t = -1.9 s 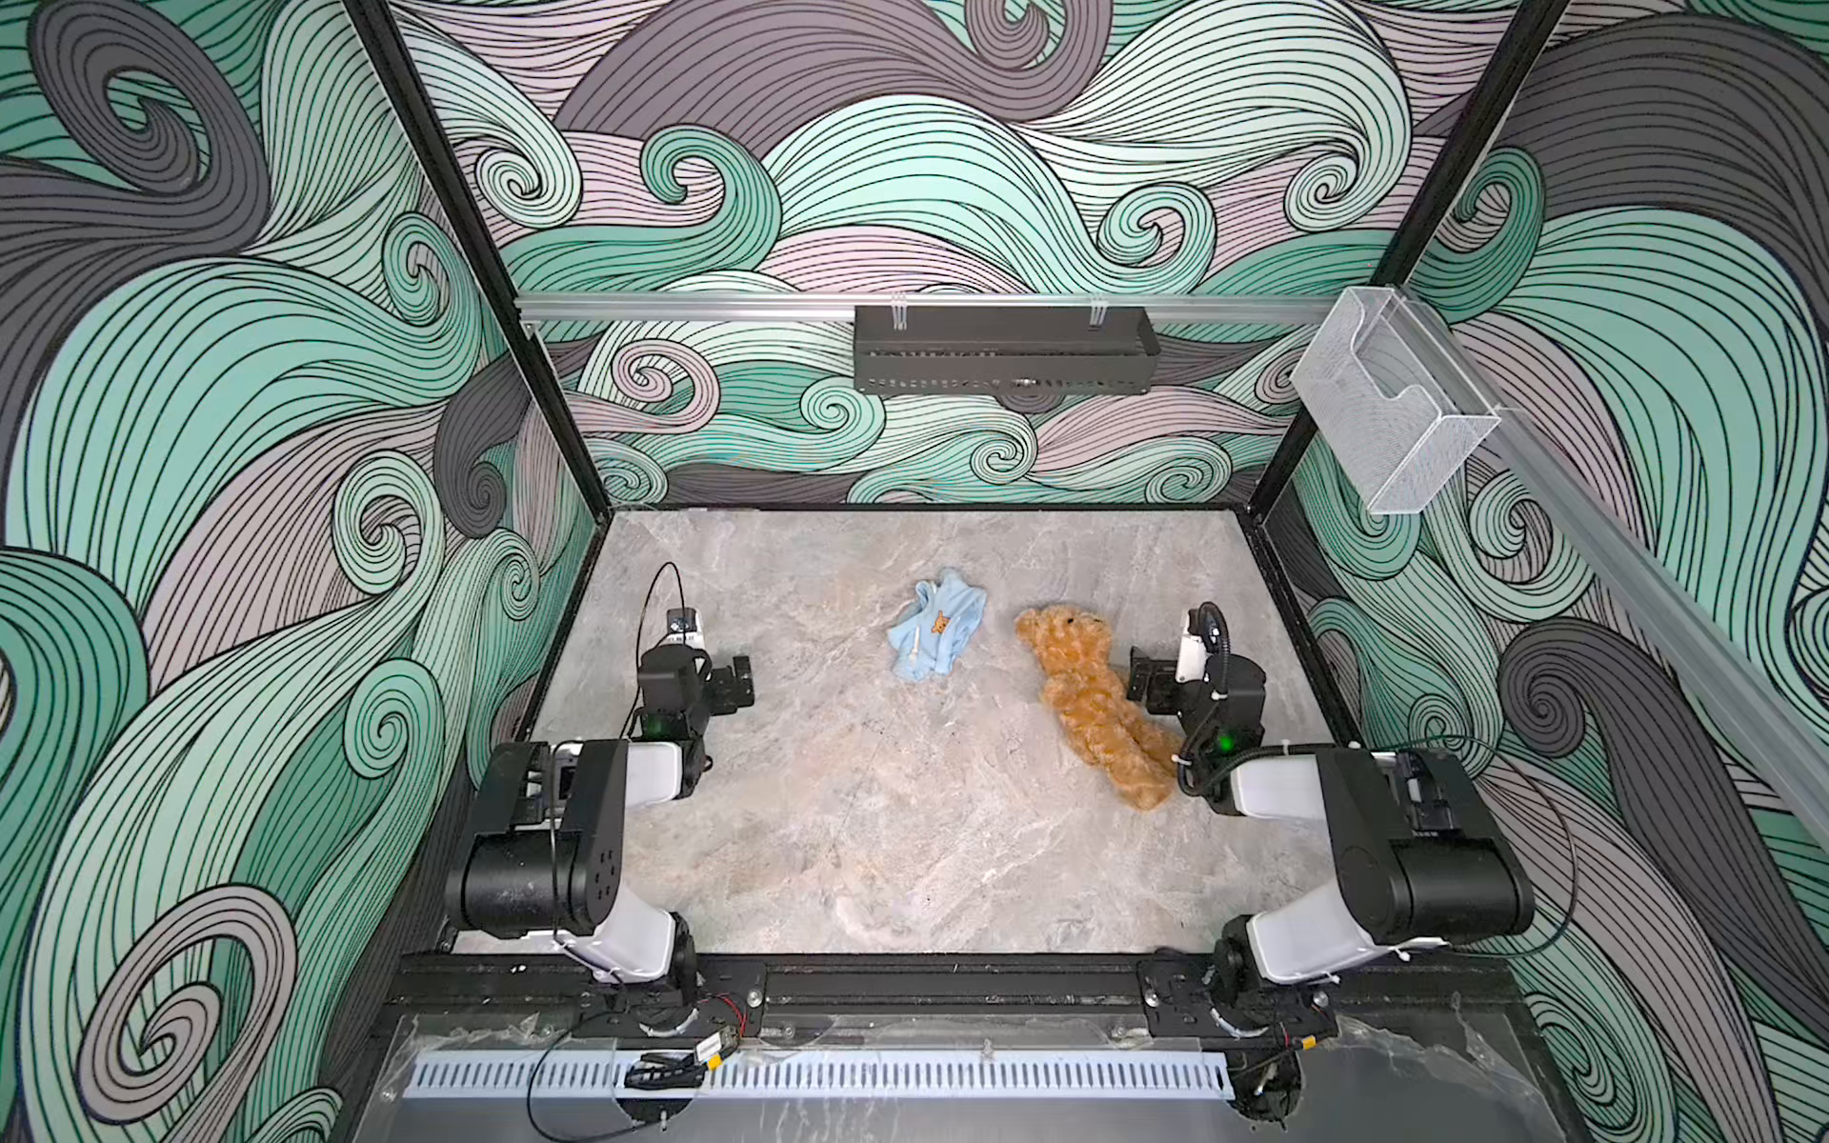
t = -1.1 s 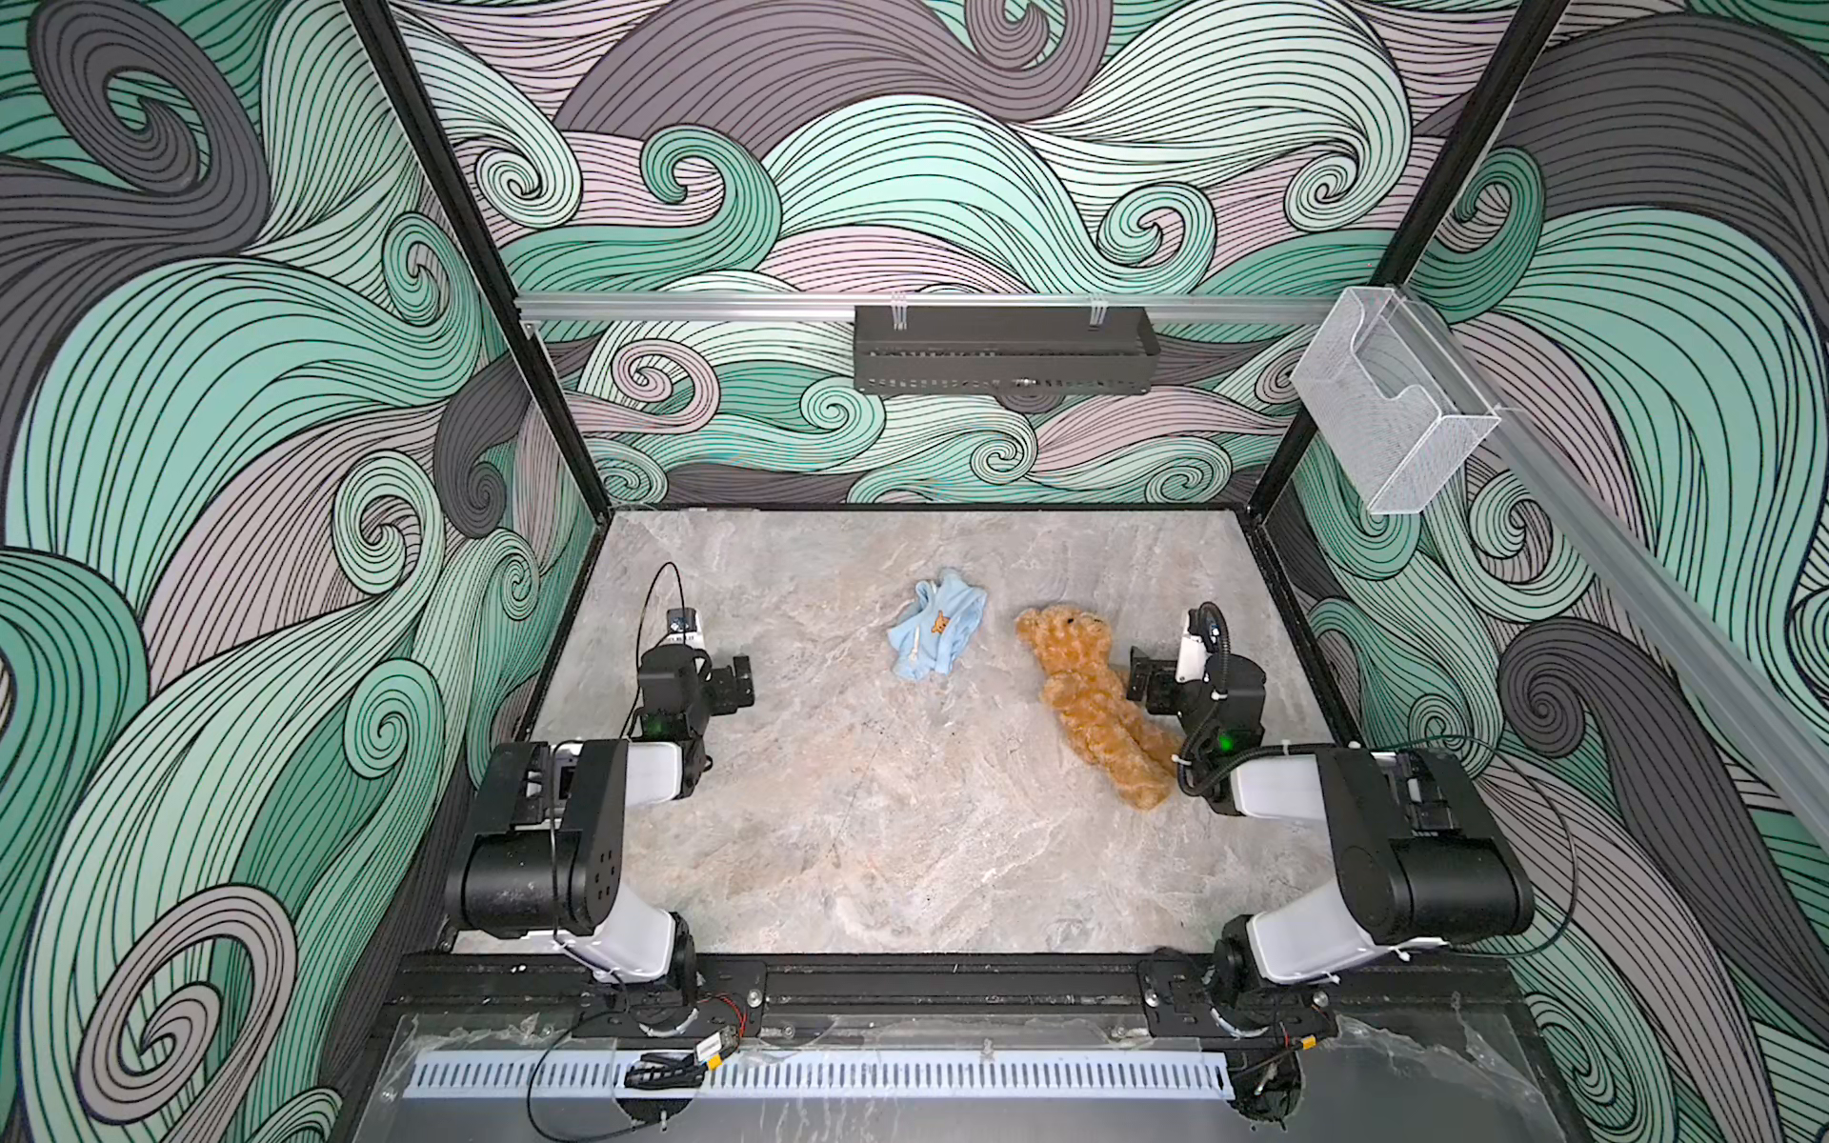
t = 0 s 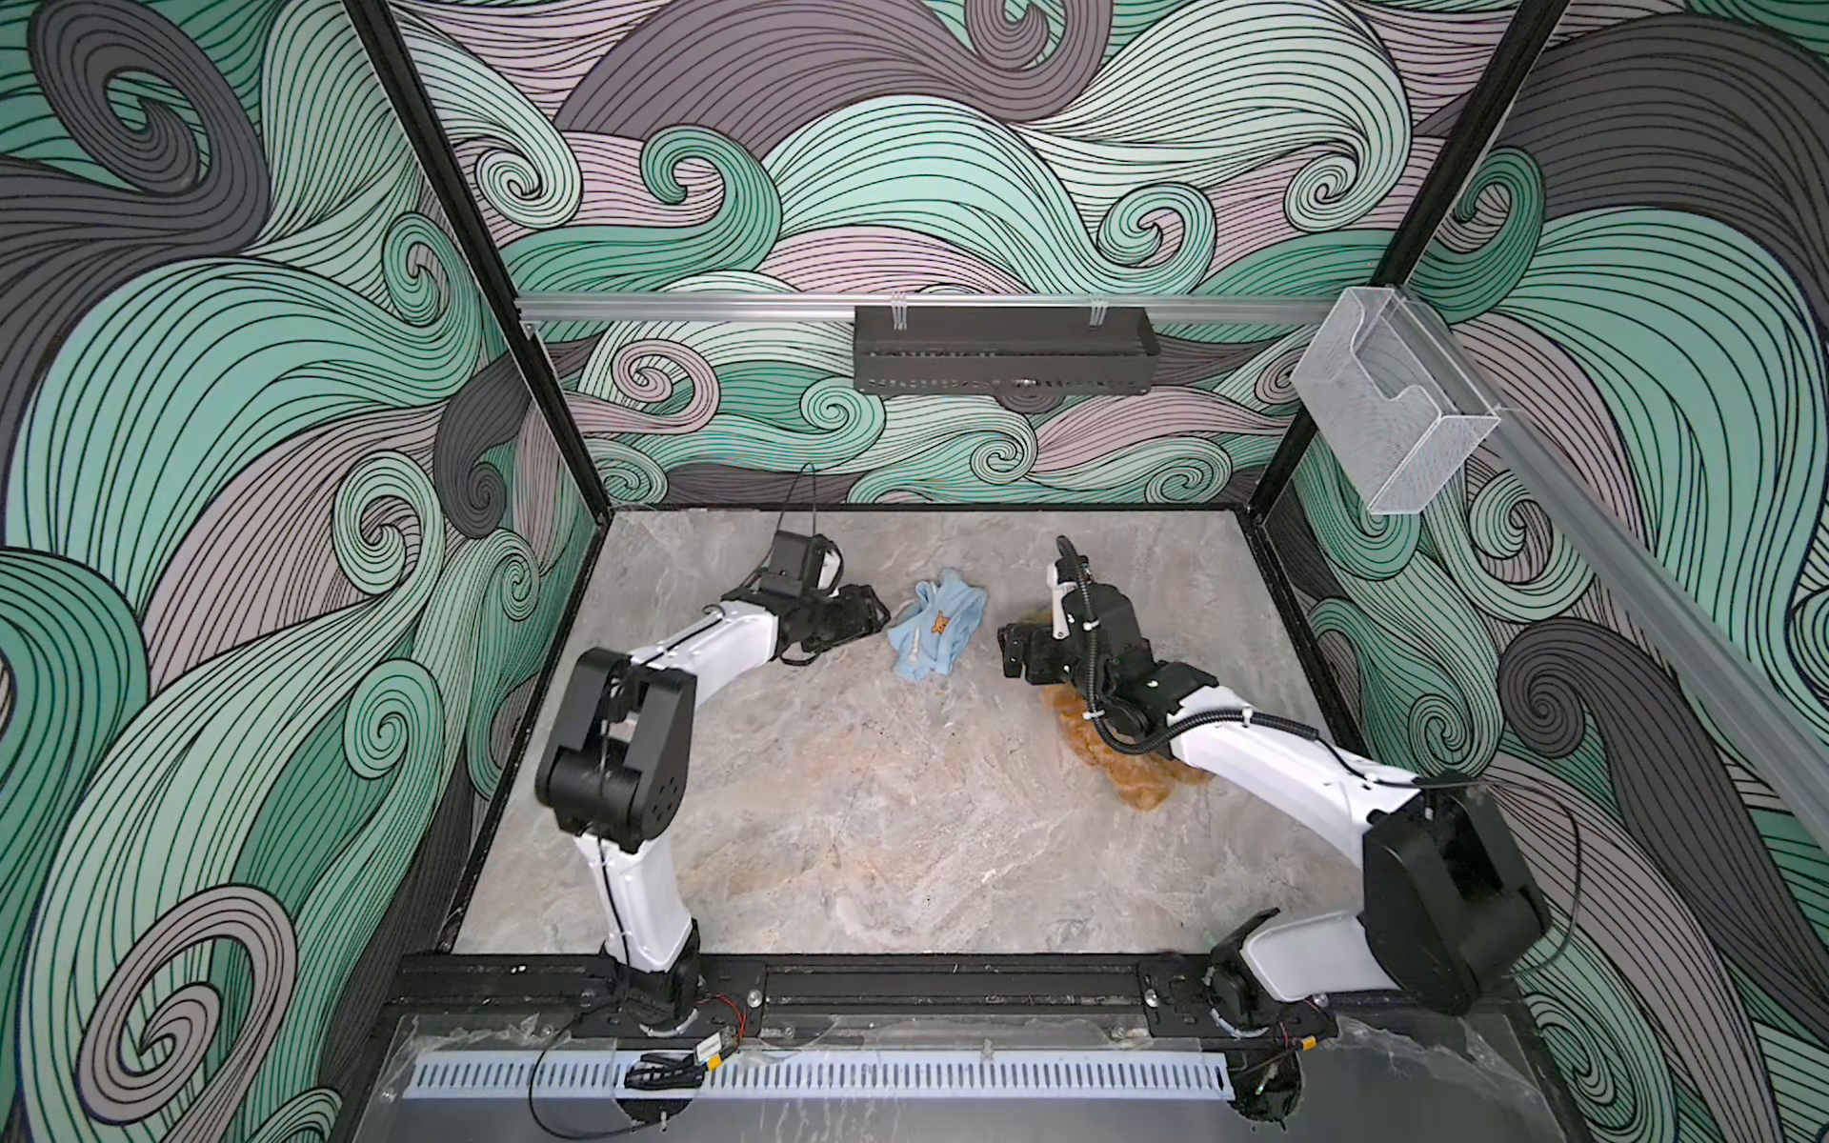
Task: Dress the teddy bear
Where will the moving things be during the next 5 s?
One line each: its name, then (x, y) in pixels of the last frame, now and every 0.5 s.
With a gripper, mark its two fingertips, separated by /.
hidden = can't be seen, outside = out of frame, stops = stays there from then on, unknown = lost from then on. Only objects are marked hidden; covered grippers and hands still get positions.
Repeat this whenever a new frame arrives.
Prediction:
light blue doll shirt: (937, 623) (940, 620) (879, 672) (844, 706) (836, 719) (837, 720) (847, 707) (859, 694) (871, 709) stops
robot's left gripper: (851, 628)/(886, 615) (901, 642)/(903, 641) (839, 696)/(840, 696) (810, 738)/(812, 738) (775, 720)/(819, 708) (844, 692)/(868, 690) (855, 701)/(856, 701) (872, 681)/(873, 681) (887, 708)/(889, 708) stops
robot's right gripper: (1003, 631)/(1064, 630) (1006, 638)/(1069, 639) (965, 672)/(1007, 670) (864, 703)/(891, 702) (893, 697)/(911, 697) (965, 673)/(983, 674) (974, 674)/(994, 675) (1043, 643)/(1109, 641) (1039, 649)/(1106, 651) stops

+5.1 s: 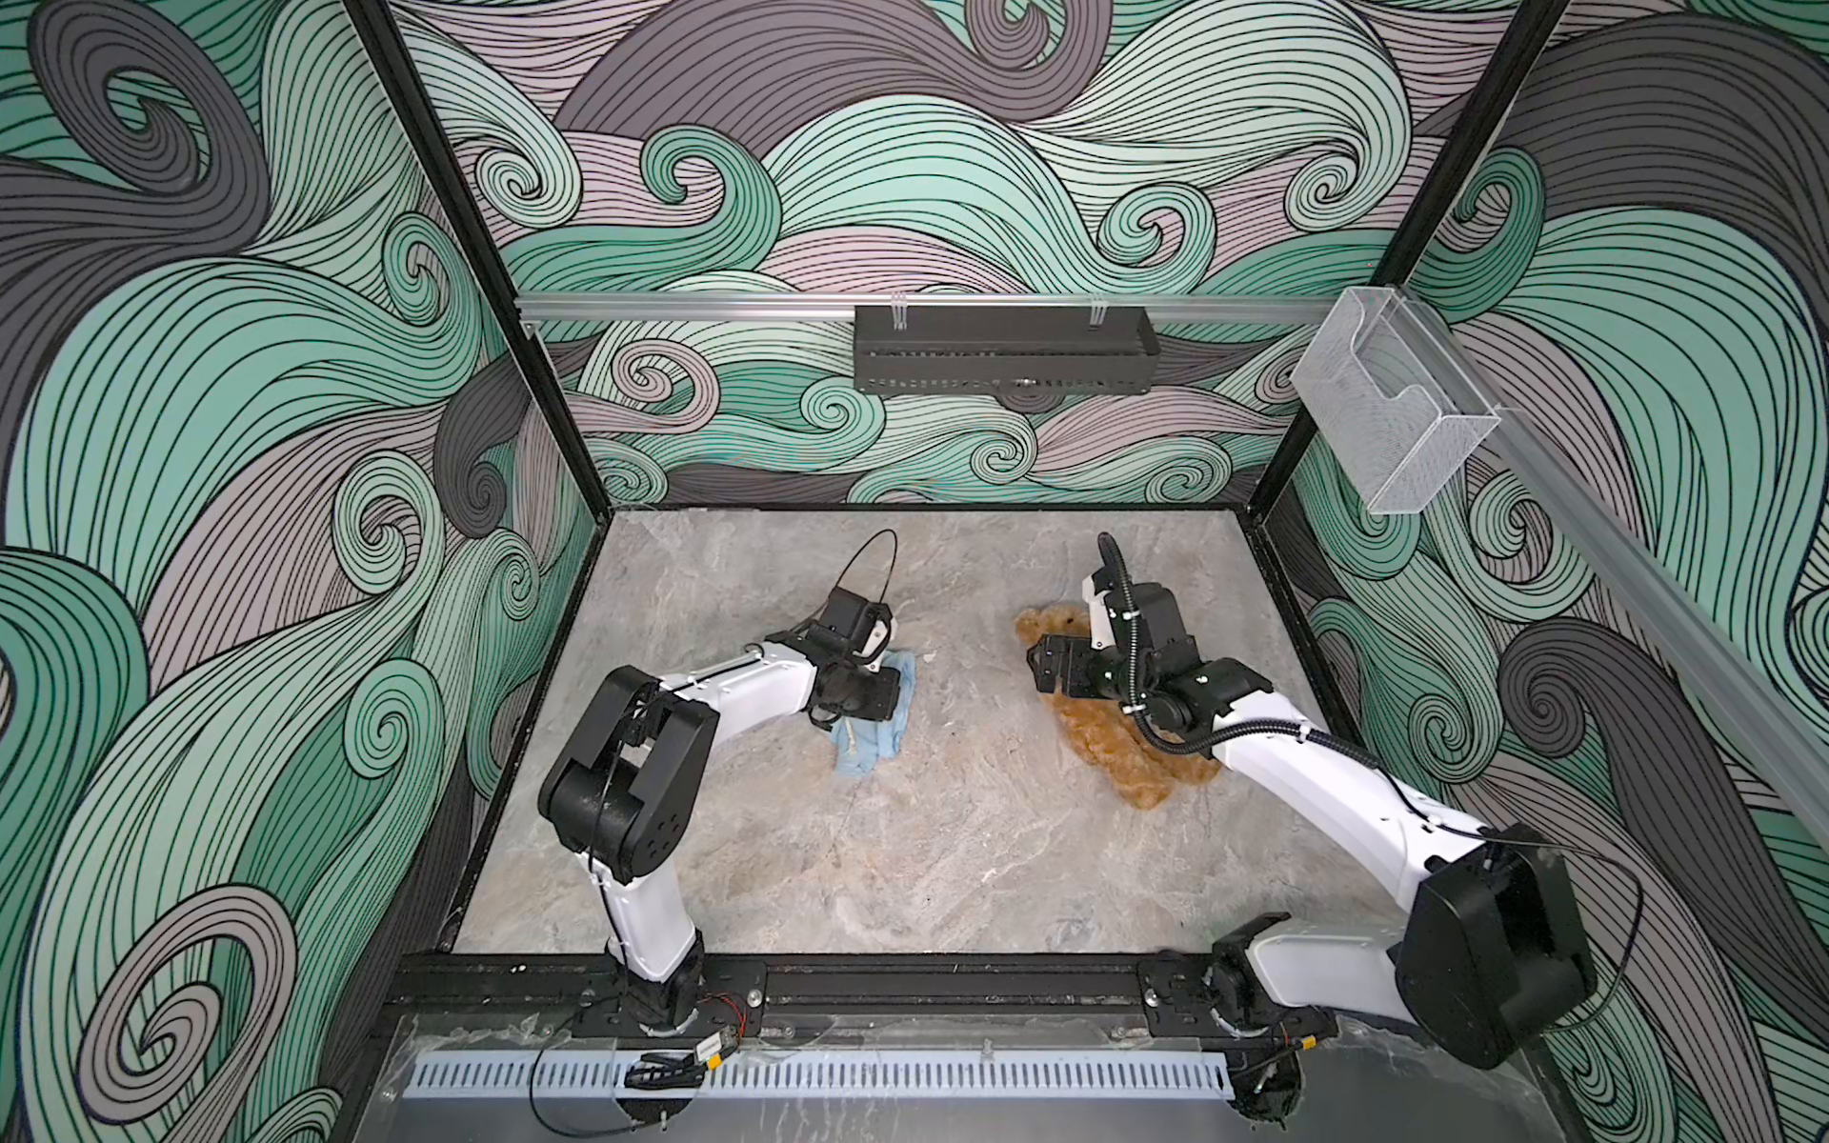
brown teddy bear: (1106, 709) (1106, 709) (1106, 709) (1106, 709) (1106, 709) (1106, 709) (1106, 709) (1088, 695) (1067, 729) (1021, 779) (1010, 773)
light blue doll shirt: (872, 712) (872, 709) (882, 713) (890, 713) (897, 712) (895, 705) (895, 703) (895, 703) (897, 699) (902, 698) (905, 686)
robot's left gripper: (886, 703)/(895, 704) (889, 697)/(890, 697) (894, 696)/(895, 696) (902, 702)/(904, 702) (893, 693)/(894, 693) (891, 689)/(892, 689) (892, 686)/(893, 686) (893, 682)/(894, 682) (903, 671)/(904, 671) (912, 672)/(913, 672) (915, 682)/(916, 683)
robot's right gripper: (1031, 655)/(1095, 659) (1028, 657)/(1091, 662) (944, 702)/(990, 689) (905, 719)/(922, 717) (935, 727)/(943, 726) (951, 695)/(991, 686) (1063, 639)/(1129, 640) (1035, 641)/(1076, 644) (1008, 678)/(1029, 675) (945, 756)/(956, 746) (937, 738)/(945, 733)

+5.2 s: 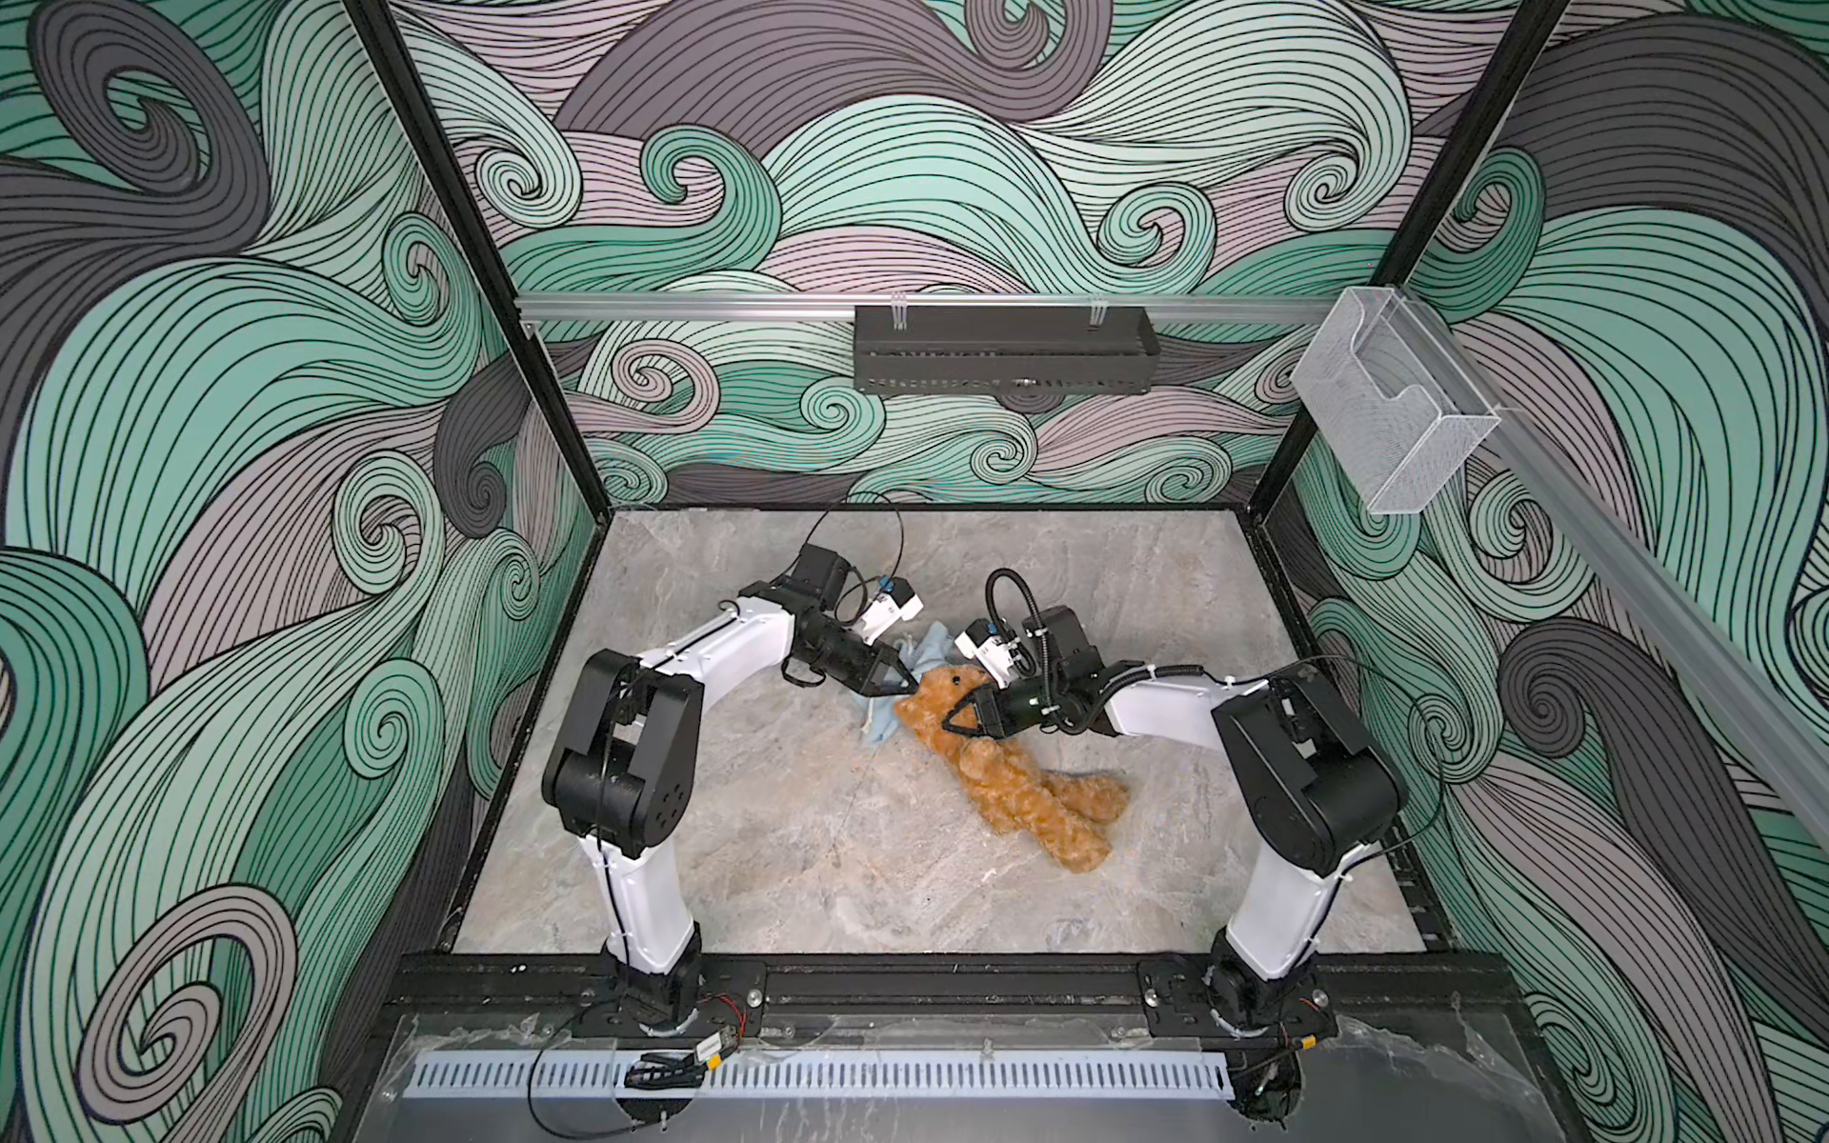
robot's left gripper: (916, 690)/(916, 690) (920, 694)/(921, 694) (938, 666)/(939, 666) (955, 669)/(956, 669) (962, 678)/(964, 677) (942, 673)/(972, 675) (892, 654)/(924, 652) (897, 678)/(905, 678) (913, 685)/(931, 684) (929, 686)/(953, 682) (948, 690)/(963, 685)

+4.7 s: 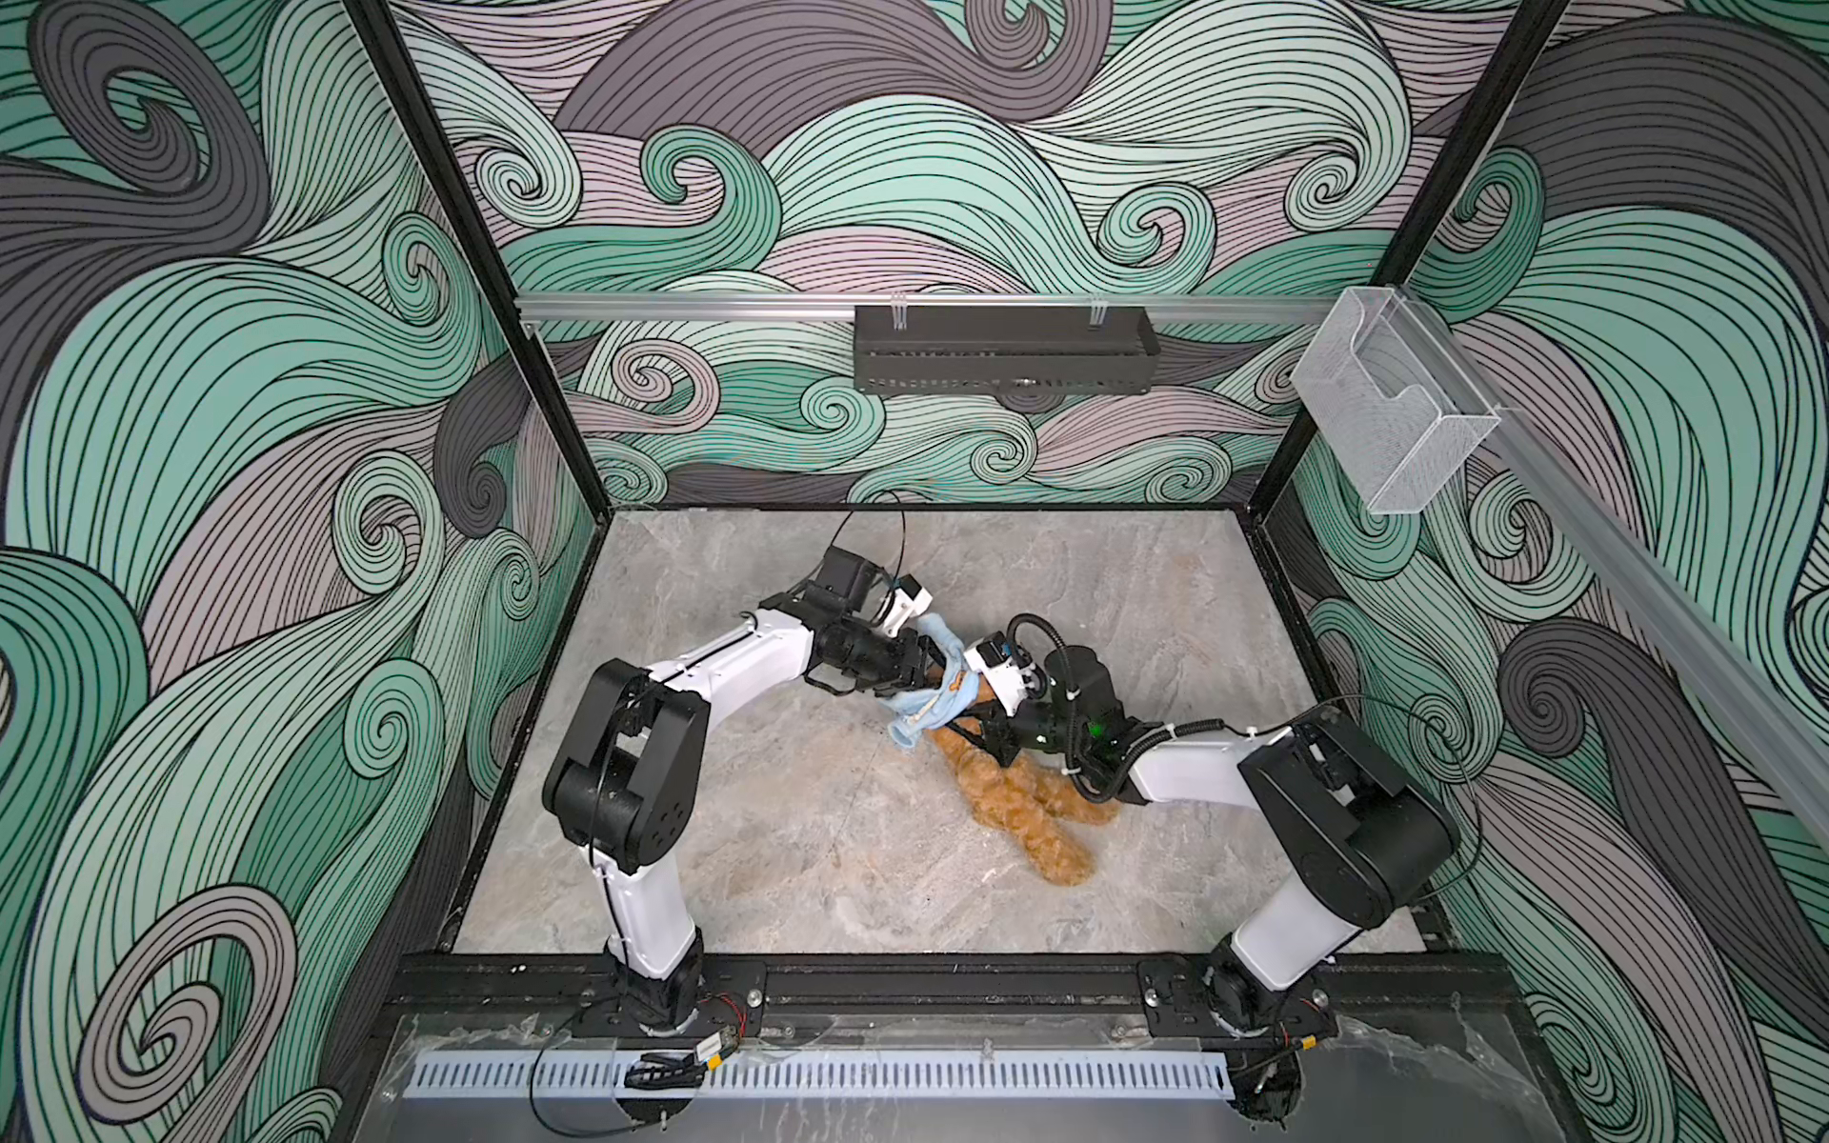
brown teddy bear: (1006, 769) (1009, 760) (1009, 726) (1006, 728) (1006, 730) (1003, 736) (997, 745) (995, 750) (1001, 752) (1011, 736) (1017, 732)
robot's left gripper: (937, 690)/(961, 686) (956, 682)/(962, 680) (945, 658)/(947, 659) (944, 663)/(945, 664) (945, 668)/(946, 669) (939, 668)/(940, 669) (922, 674)/(924, 676) (922, 688)/(923, 690) (937, 686)/(938, 688) (928, 675)/(929, 675) (949, 680)/(950, 679)
robot's right gripper: (941, 718)/(947, 711) (940, 709)/(953, 695) (989, 701)/(1027, 679) (975, 638)/(992, 637) (962, 644)/(973, 647) (974, 631)/(975, 631) (1005, 671)/(1005, 671) (989, 677)/(992, 678) (984, 668)/(985, 668) (993, 682)/(1008, 676) (961, 727)/(966, 724)

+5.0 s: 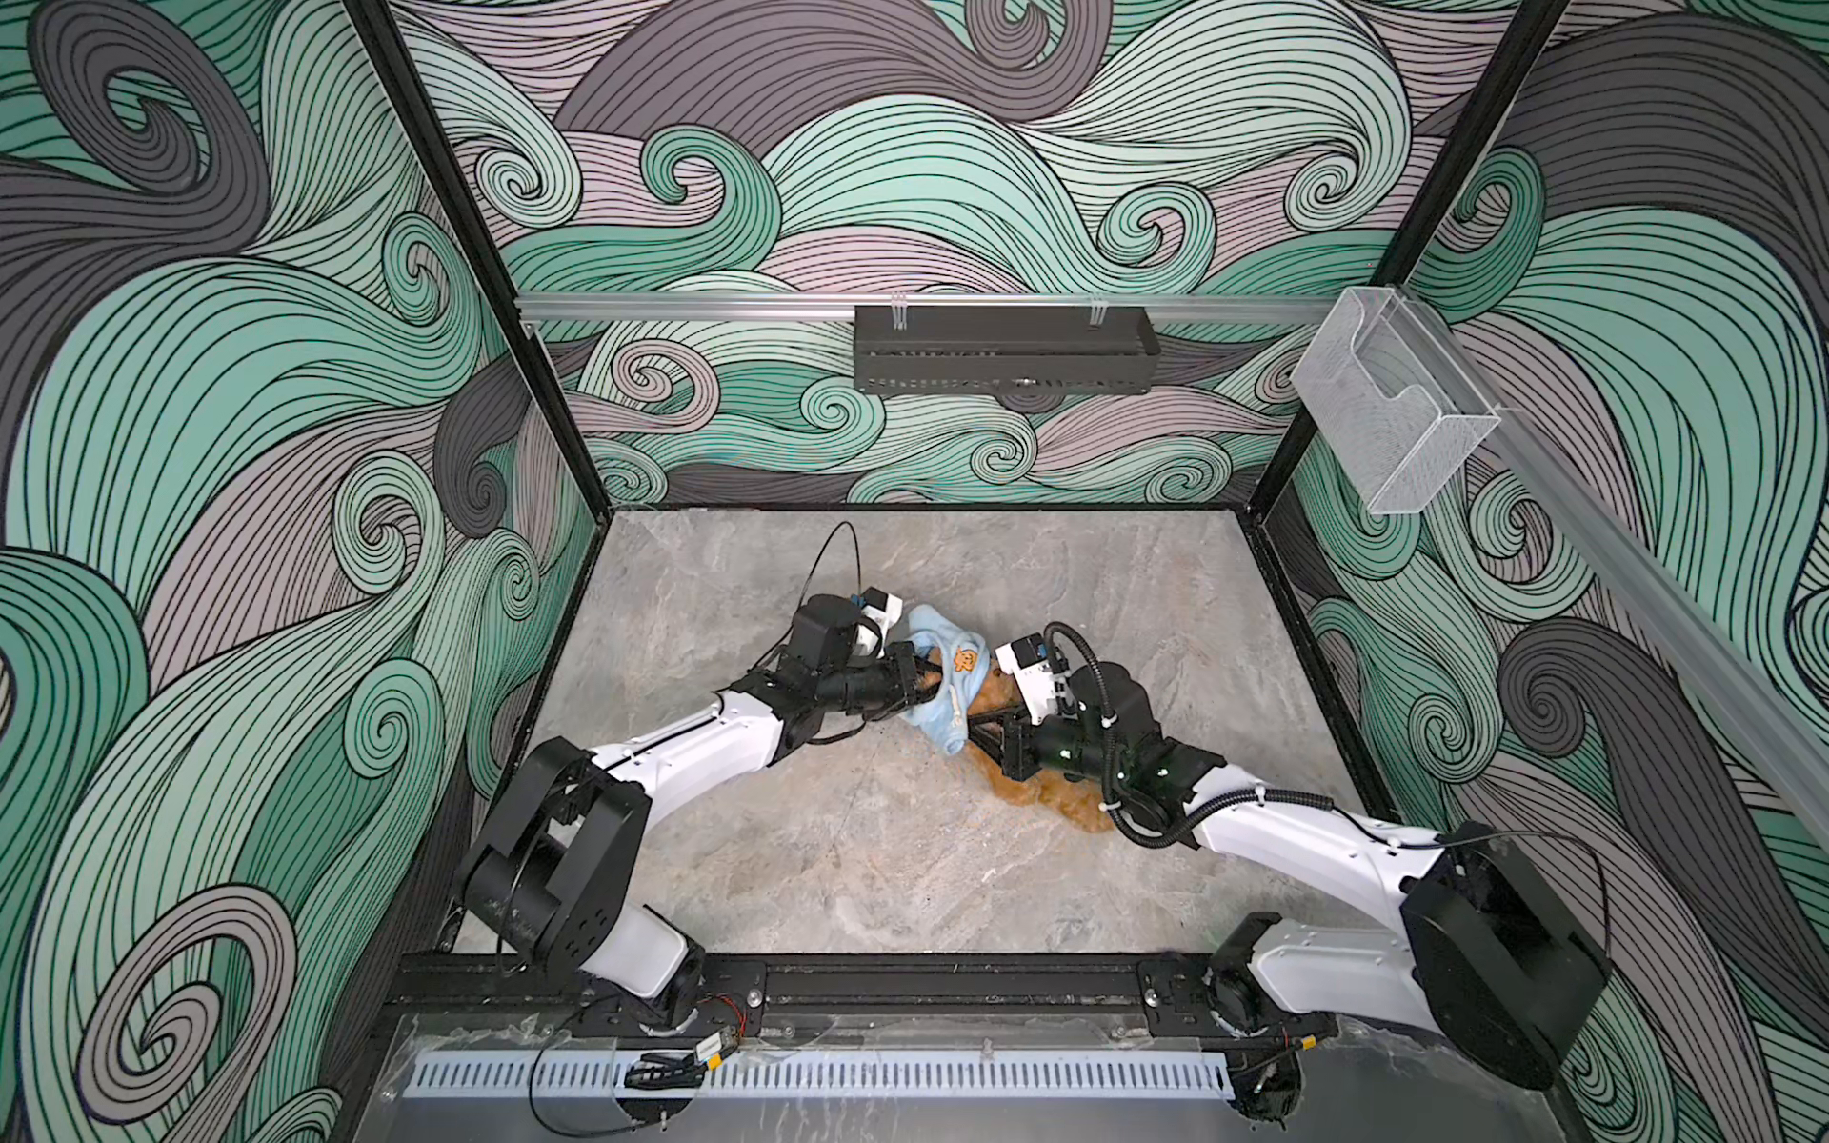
brown teddy bear: (1017, 732) (1017, 734) (1017, 732) (1017, 722) (1016, 717) (1017, 726) (1016, 716) (1012, 712) (1006, 724) (994, 744) (974, 750)
robot's left gripper: (949, 680)/(950, 679) (951, 682)/(952, 681) (951, 673)/(952, 672) (953, 679)/(954, 678) (950, 682)/(952, 681) (945, 678)/(946, 679) (944, 659)/(945, 661) (946, 663)/(947, 665) (951, 669)/(951, 671) (927, 676)/(928, 678) (876, 671)/(878, 672)
robot's right gripper: (961, 727)/(966, 724) (953, 710)/(962, 708) (955, 696)/(958, 696) (989, 706)/(990, 706) (1018, 710)/(1019, 711) (1020, 688)/(1039, 685) (994, 615)/(1006, 616) (973, 630)/(981, 630) (999, 620)/(1000, 620) (1013, 662)/(1014, 662) (999, 688)/(1000, 688)

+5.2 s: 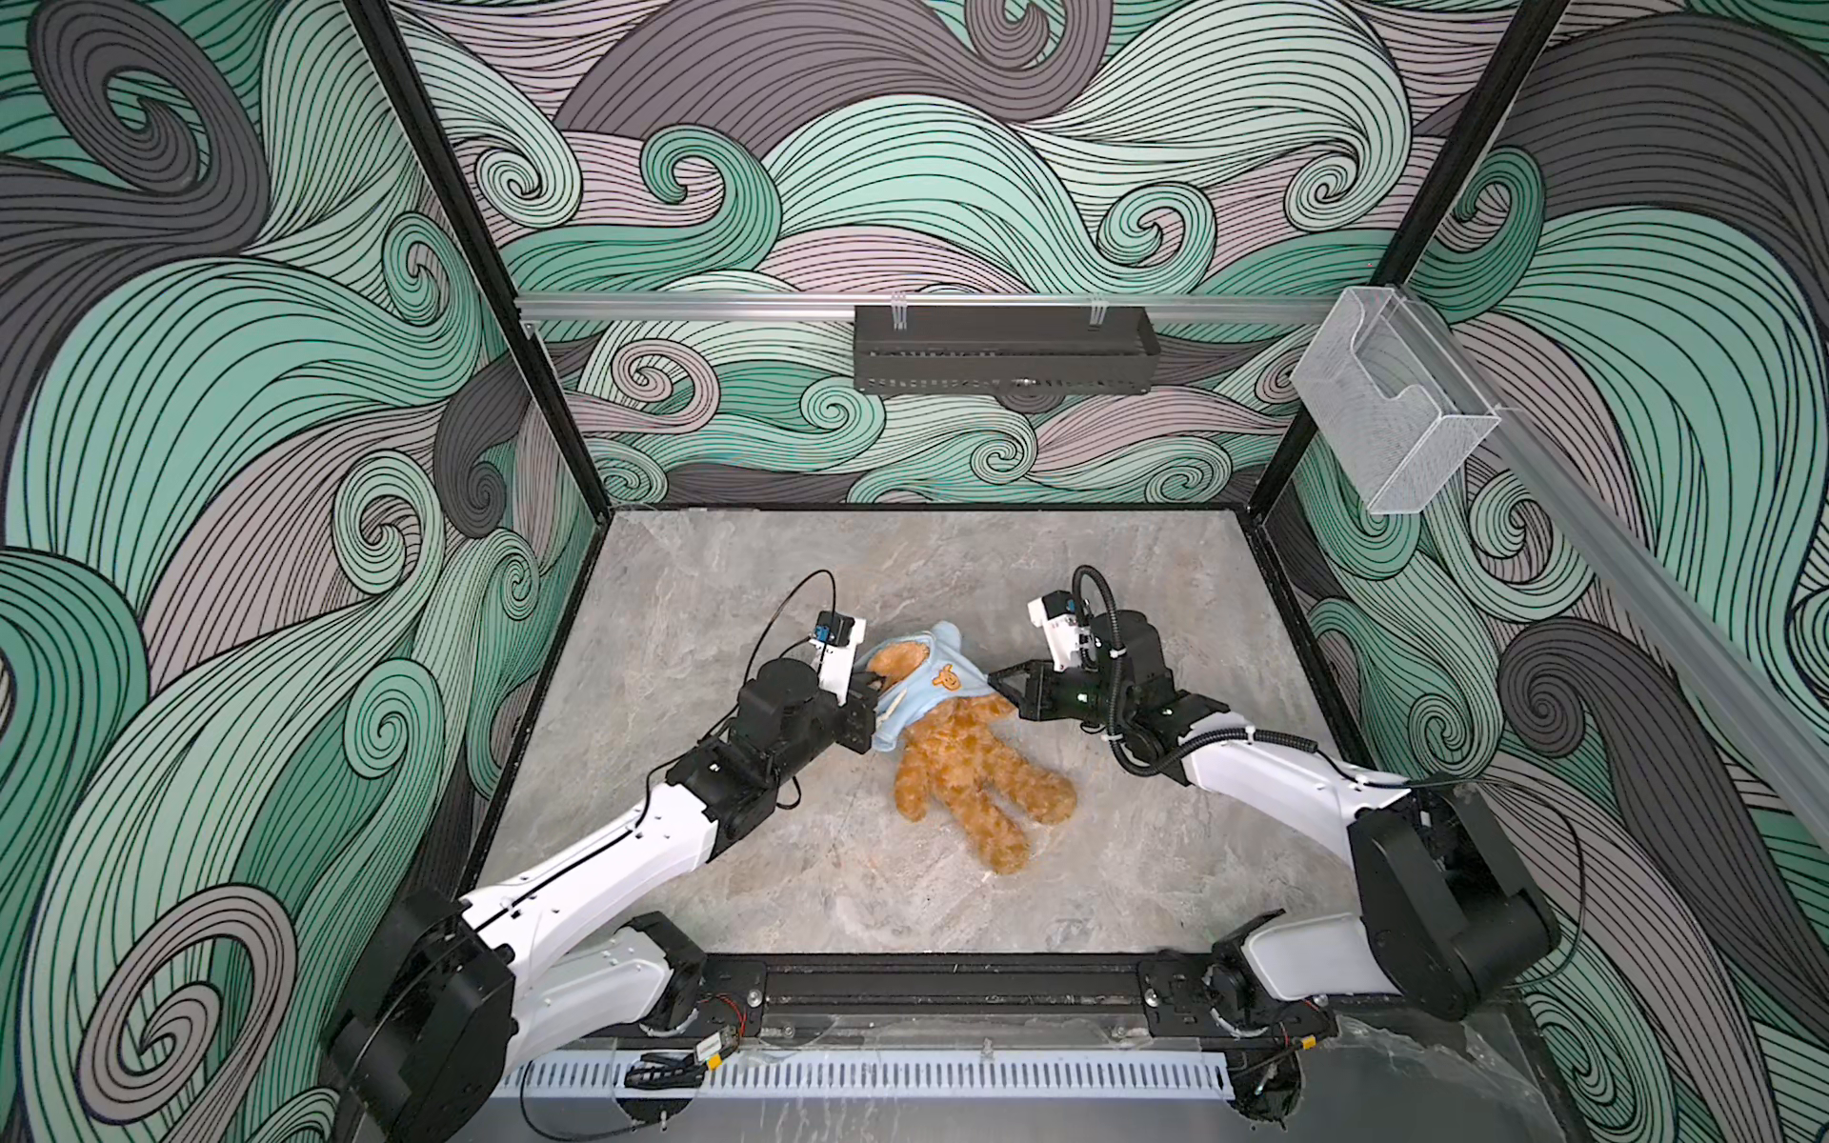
brown teddy bear: (966, 749) (974, 752) (975, 750) (977, 733) (977, 729) (977, 721) (977, 717) (972, 715) (961, 712) (982, 709) (989, 729)
robot's left gripper: (876, 671)/(878, 671) (879, 689)/(881, 689) (871, 698)/(873, 698) (879, 695)/(881, 694) (889, 698)/(891, 697) (892, 698)/(893, 698) (892, 691)/(894, 690) (894, 692)/(896, 691) (872, 691)/(873, 690) (899, 677)/(901, 677) (907, 702)/(928, 692)
robot's right gripper: (993, 678)/(994, 678) (990, 672)/(991, 672) (974, 681)/(984, 683) (953, 712)/(965, 709) (924, 724)/(939, 722) (939, 716)/(941, 716) (957, 713)/(958, 713) (969, 711)/(970, 711) (1001, 715)/(1004, 714) (989, 695)/(1003, 693) (981, 746)/(987, 745)

